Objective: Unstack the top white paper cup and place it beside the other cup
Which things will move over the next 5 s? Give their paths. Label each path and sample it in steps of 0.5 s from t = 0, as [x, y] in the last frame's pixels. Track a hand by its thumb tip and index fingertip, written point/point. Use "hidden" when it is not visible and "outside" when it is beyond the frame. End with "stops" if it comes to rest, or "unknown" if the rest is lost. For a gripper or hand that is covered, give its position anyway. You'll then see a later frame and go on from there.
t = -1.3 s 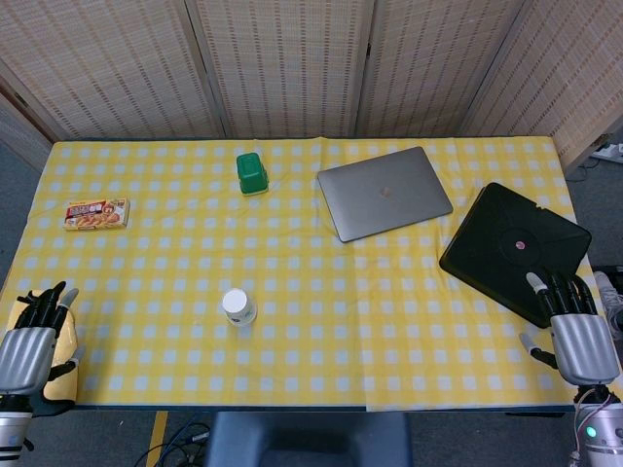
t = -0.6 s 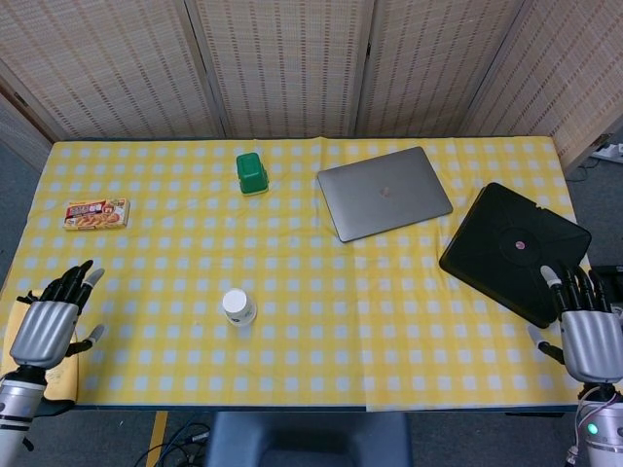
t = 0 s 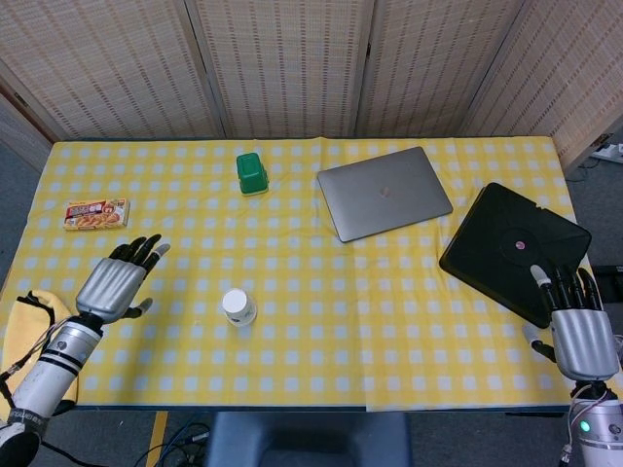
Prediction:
white paper cup: [238, 306] [238, 306] [238, 306] [238, 306] [238, 306] [238, 306] [238, 306] [238, 306] [238, 306] [236, 306] [215, 298]
left robot hand: [150, 300]/[168, 246] [176, 314]/[197, 264] [192, 321]/[213, 274] [204, 321]/[225, 277] [219, 322]/[240, 281] [225, 317]/[243, 283] [228, 316]/[244, 286] [230, 315]/[244, 287] [228, 315]/[242, 286] [224, 317]/[238, 287] [204, 310]/[217, 279]

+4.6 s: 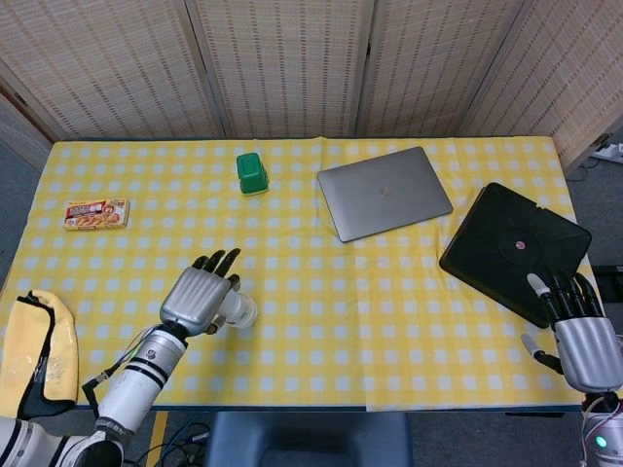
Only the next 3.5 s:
white paper cup: [235, 306] [208, 295] [192, 300] [187, 305] [190, 310] [193, 312] stops
left robot hand: [223, 318]/[237, 287] [198, 307]/[209, 276] [180, 309]/[189, 279] [174, 314]/[182, 286] [176, 317]/[185, 289] [179, 320]/[187, 292] [184, 322]/[196, 273] [156, 332]/[167, 272]
right robot hand: [523, 336]/[530, 275] [521, 337]/[527, 276] [517, 337]/[522, 278] [514, 337]/[517, 277] [513, 337]/[515, 278] [514, 339]/[516, 281] [516, 341]/[518, 283] [515, 345]/[519, 286]

